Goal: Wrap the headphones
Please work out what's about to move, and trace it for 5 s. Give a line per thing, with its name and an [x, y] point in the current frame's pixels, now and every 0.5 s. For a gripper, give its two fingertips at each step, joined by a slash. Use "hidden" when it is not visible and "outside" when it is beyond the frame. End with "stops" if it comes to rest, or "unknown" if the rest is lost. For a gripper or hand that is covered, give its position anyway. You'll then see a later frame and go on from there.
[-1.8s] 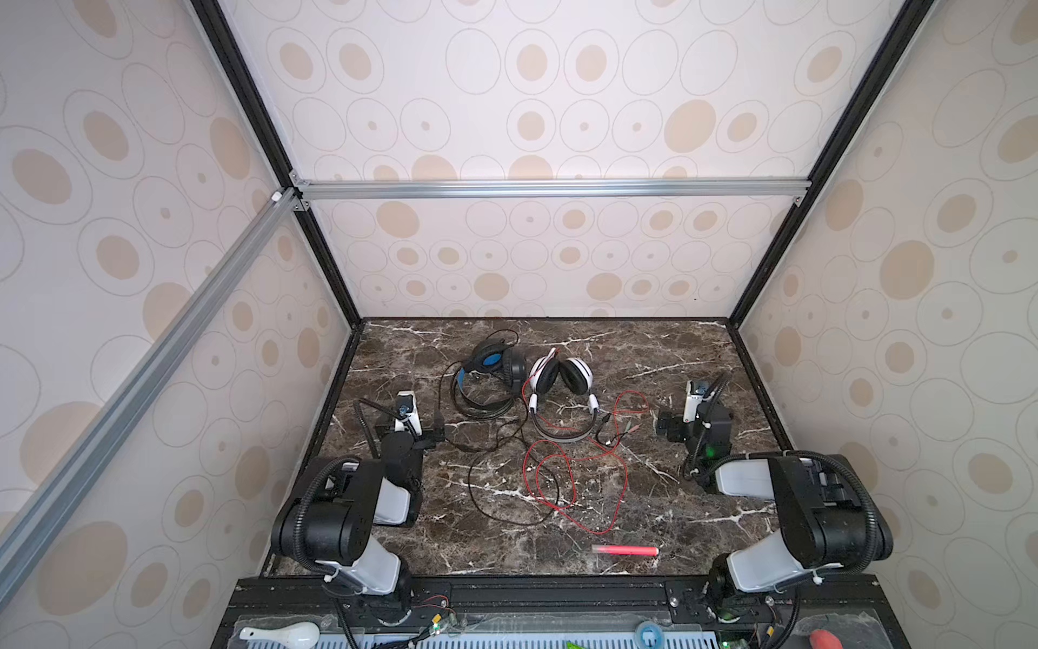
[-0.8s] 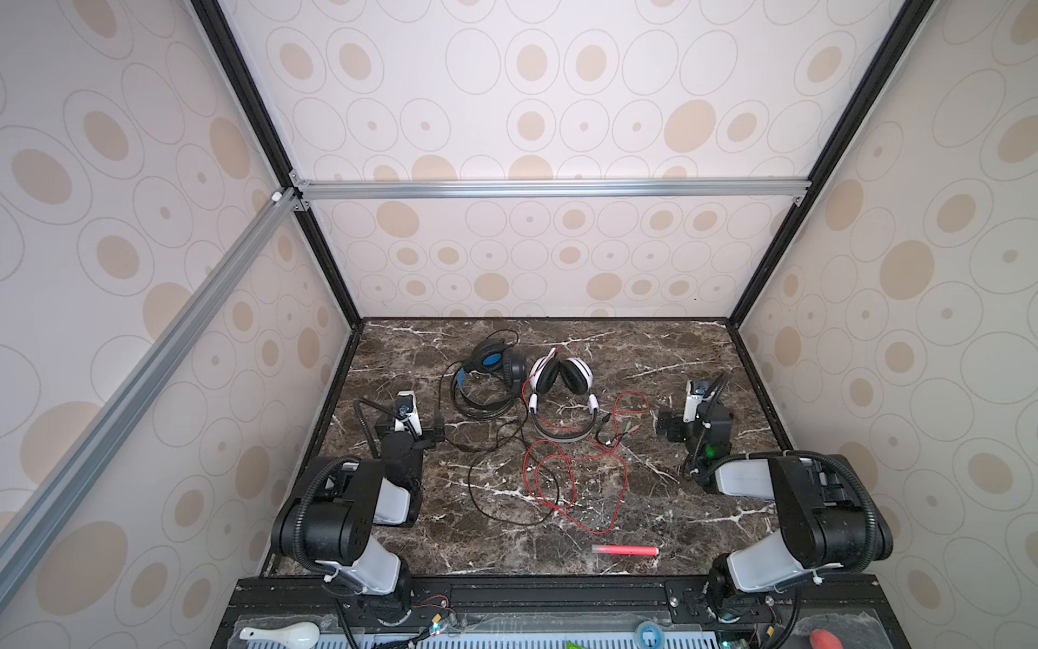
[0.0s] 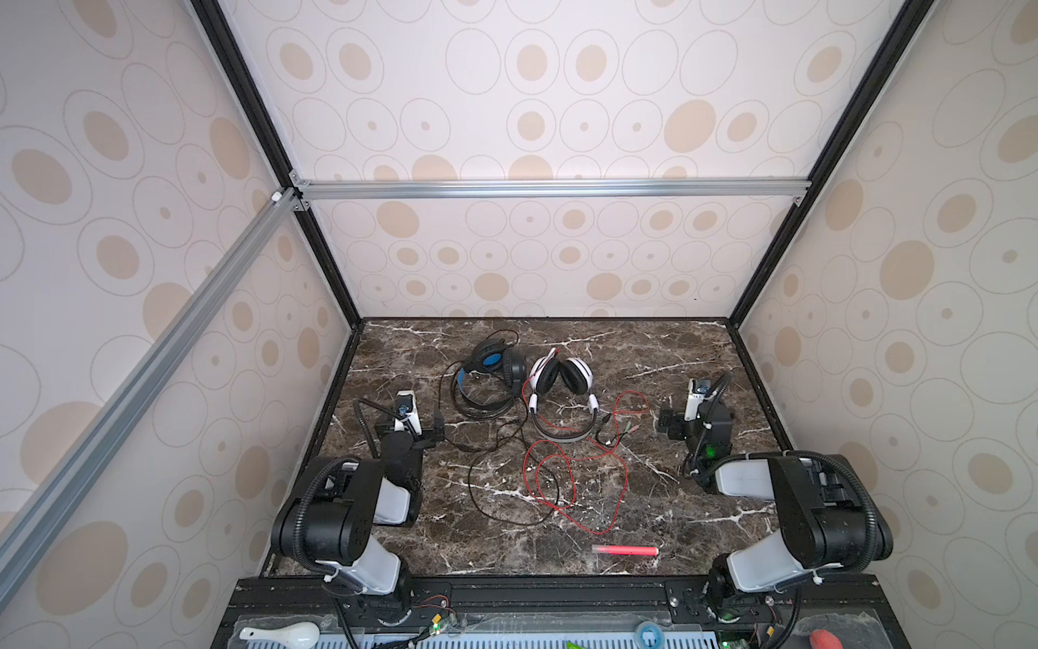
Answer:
left gripper: [381, 423]/[439, 422] [378, 401]/[438, 399] [458, 357]/[492, 369] [480, 358]/[498, 379] [476, 363]/[491, 388] [458, 371]/[481, 393] [424, 406]/[447, 428] [427, 380]/[451, 396] [444, 378]/[464, 391] [461, 386]/[476, 397] [463, 375]/[472, 384]
right gripper: [663, 412]/[720, 412] [665, 404]/[722, 406] [641, 386]/[651, 403] [636, 386]/[637, 405] [636, 384]/[637, 403] [631, 382]/[632, 402] [619, 373]/[621, 396] [609, 362]/[611, 385] [602, 362]/[607, 385] stops

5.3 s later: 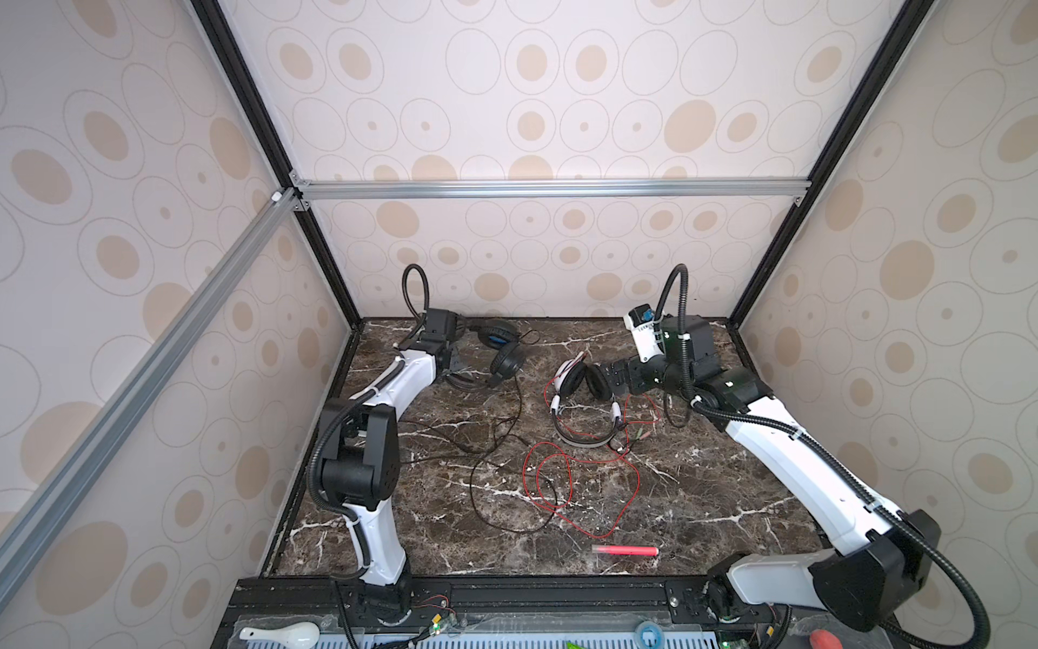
black and blue wired headphones: [485, 352] [516, 302] [525, 290] [530, 283] [533, 257] [533, 236] [527, 234] [516, 234] [510, 238] [495, 266] [505, 314]
left gripper: [448, 349]/[454, 355] [464, 310]/[470, 316] [465, 293]/[472, 301] [463, 287]/[469, 296] [460, 264]/[464, 276] [460, 246]/[463, 258] [456, 245]/[459, 257] [447, 246]/[450, 257] [443, 253]/[446, 263] [430, 285]/[434, 294] [445, 329]/[450, 337]
right gripper: [602, 367]/[610, 391] [615, 373]/[623, 398] [600, 374]/[607, 398] [586, 371]/[591, 394] [579, 372]/[584, 394] [568, 374]/[572, 395] [556, 378]/[559, 398] [544, 380]/[548, 398] [545, 385]/[548, 395] [592, 393]/[595, 397] [622, 381]/[625, 385]

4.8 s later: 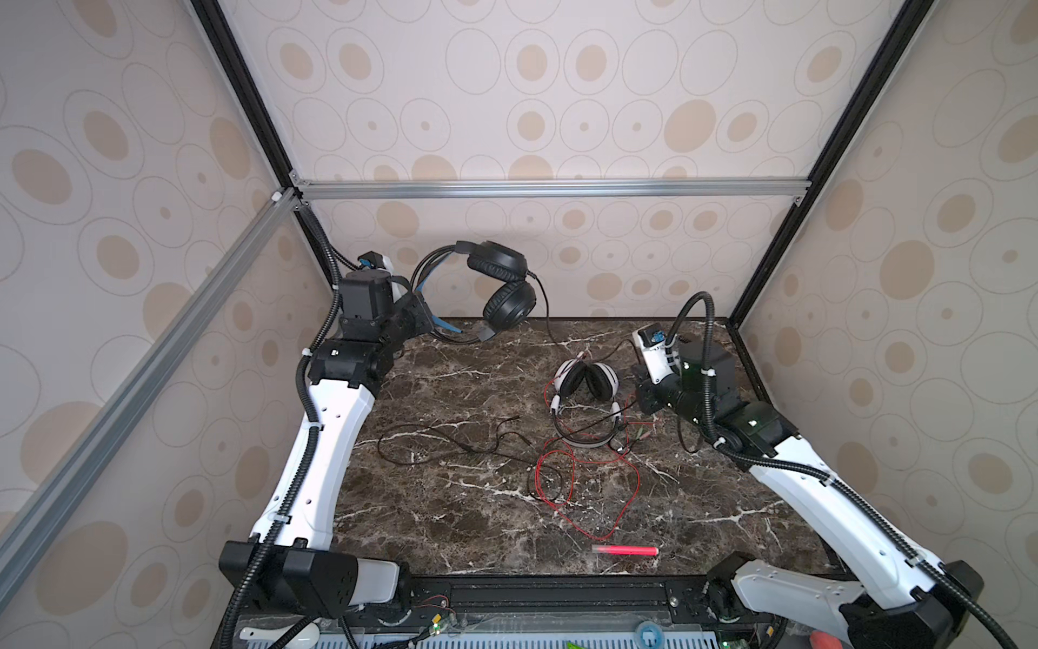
black and blue wired headphones: [482, 290] [532, 342] [561, 388] [574, 401] [583, 385] [591, 357] [599, 325] [597, 308] [590, 290] [574, 278] [555, 286]
left gripper: [420, 313]/[425, 321] [473, 347]/[478, 355] [503, 372]/[505, 381] [517, 373]/[518, 382] [522, 355]/[523, 365] [525, 328]/[527, 338] [525, 300]/[528, 311] [522, 291]/[526, 302] [515, 287]/[520, 297] [505, 293]/[511, 302] [495, 311]/[501, 318]
right gripper: [639, 399]/[642, 402] [602, 361]/[606, 365] [593, 338]/[596, 341] [601, 336]/[604, 339] [612, 345]/[615, 348] [624, 359]/[627, 362] [627, 371]/[630, 374] [604, 376]/[607, 380] [575, 385]/[577, 389] [579, 416]/[582, 420] [582, 437]/[585, 441]

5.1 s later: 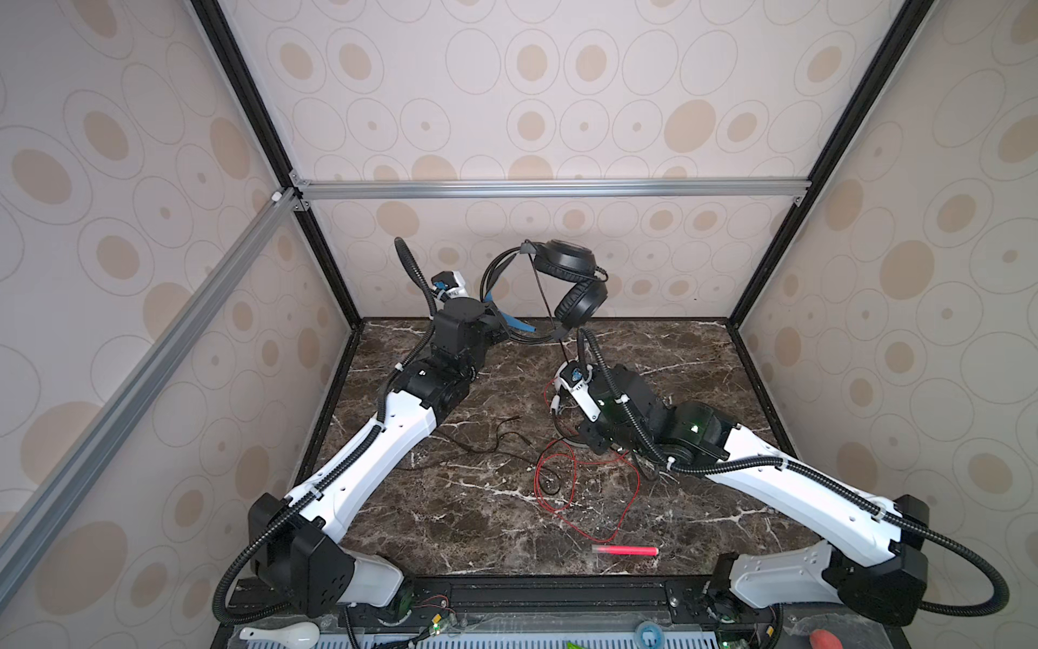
black and blue wired headphones: [551, 289] [556, 329] [556, 341] [558, 345] [563, 360] [564, 370] [563, 373] [561, 376] [564, 384] [572, 389] [585, 386]
left gripper: [493, 315]/[500, 321] [511, 349]/[517, 355] [508, 357]/[514, 363] [508, 360]/[514, 366] [506, 368]/[511, 376] [508, 373]/[513, 381] [508, 375]/[513, 383] [505, 376]/[510, 384] [508, 379]/[512, 387] [515, 375]/[518, 384] [524, 364]/[525, 374]
right gripper: [579, 438]/[582, 441] [566, 412]/[569, 415] [556, 409]/[560, 412] [555, 402]/[558, 405] [548, 394]/[551, 398] [563, 376]/[566, 380] [532, 376]/[535, 380] [559, 364]/[562, 367] [602, 333]/[605, 337] [625, 319]/[629, 322] [637, 341]/[640, 344]

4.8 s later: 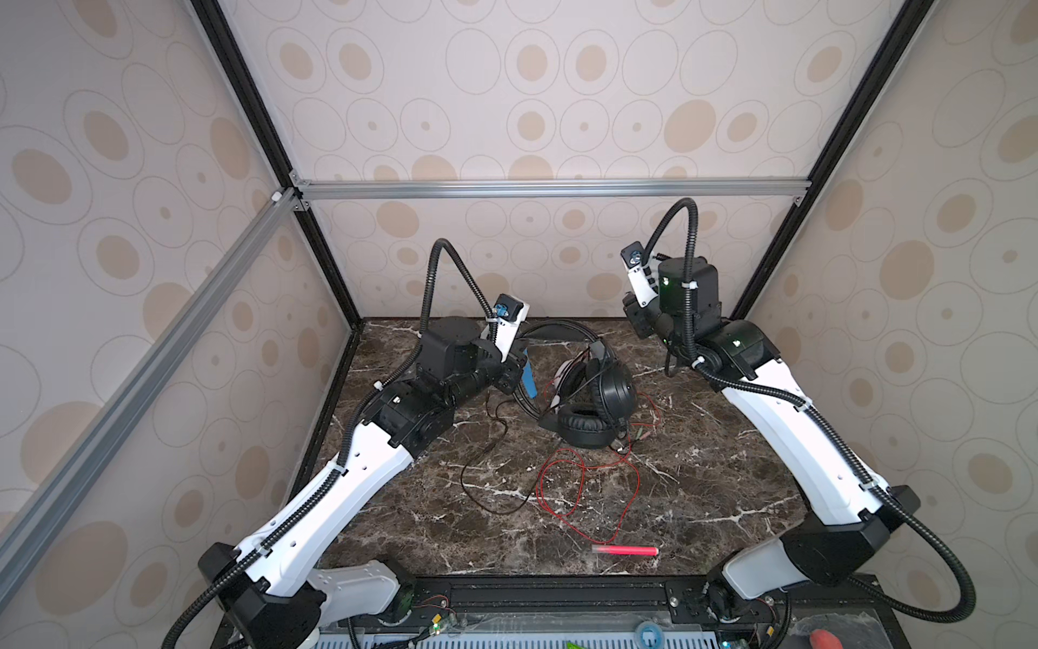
black and blue wired headphones: [582, 388] [590, 383] [597, 379] [603, 375] [607, 371] [610, 367] [608, 378] [603, 388] [602, 387] [604, 383] [609, 364]
left gripper: [522, 368]/[524, 378] [526, 358]/[528, 368] [531, 350]/[533, 360] [537, 342]/[539, 353] [541, 336]/[543, 348] [544, 330]/[545, 342] [544, 343]/[546, 355] [541, 356]/[543, 367] [540, 355]/[542, 366] [541, 351]/[543, 362] [544, 333]/[546, 344]
right gripper: [631, 320]/[634, 323] [646, 373]/[649, 377] [651, 418]/[654, 421] [644, 416]/[648, 419] [637, 391]/[641, 394] [635, 352]/[638, 355] [639, 307]/[642, 310] [648, 287]/[652, 290] [665, 291]/[669, 294] [663, 313]/[667, 316] [639, 337]/[641, 340]

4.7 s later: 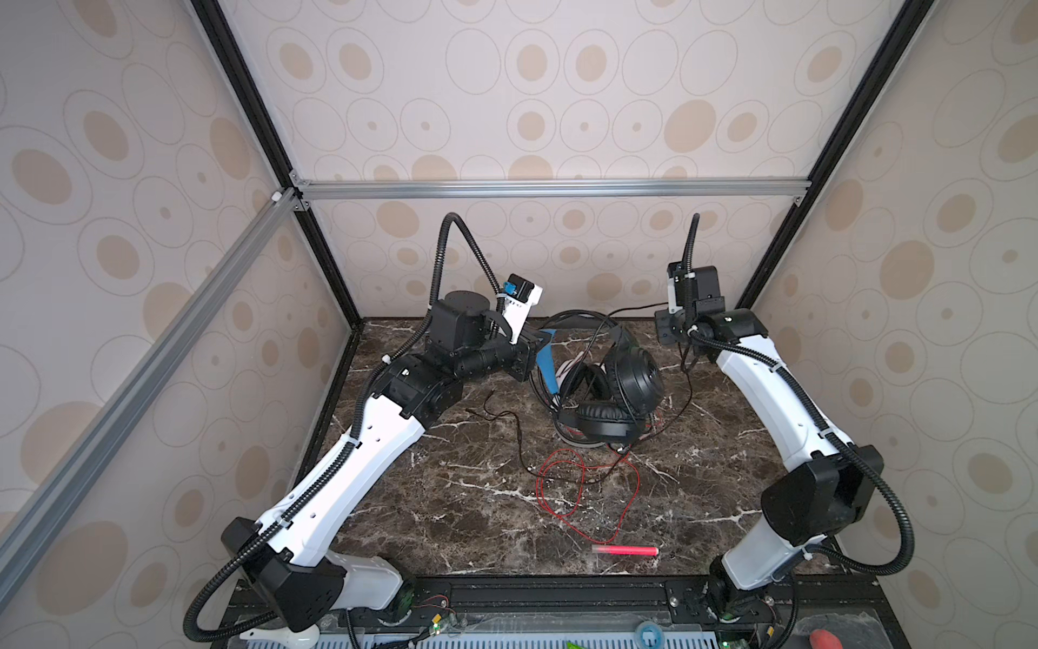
black and blue wired headphones: [605, 381] [612, 352] [620, 323] [625, 296] [626, 273] [605, 251] [583, 229] [562, 216] [541, 243] [530, 268] [537, 337]
left gripper: [542, 349]/[543, 360] [545, 323]/[547, 334] [548, 296]/[551, 308] [550, 275]/[554, 286] [551, 261]/[555, 273] [531, 252]/[535, 263] [510, 243]/[515, 253] [492, 242]/[498, 251] [485, 273]/[491, 281] [482, 297]/[489, 304] [488, 345]/[494, 353]
right gripper: [657, 326]/[660, 329] [626, 344]/[629, 347] [596, 361]/[598, 366] [573, 375]/[575, 380] [563, 383]/[564, 388] [568, 400]/[570, 405] [573, 418]/[576, 421] [579, 438]/[583, 441] [588, 471]/[592, 474] [590, 459]/[594, 462] [581, 415]/[584, 419]

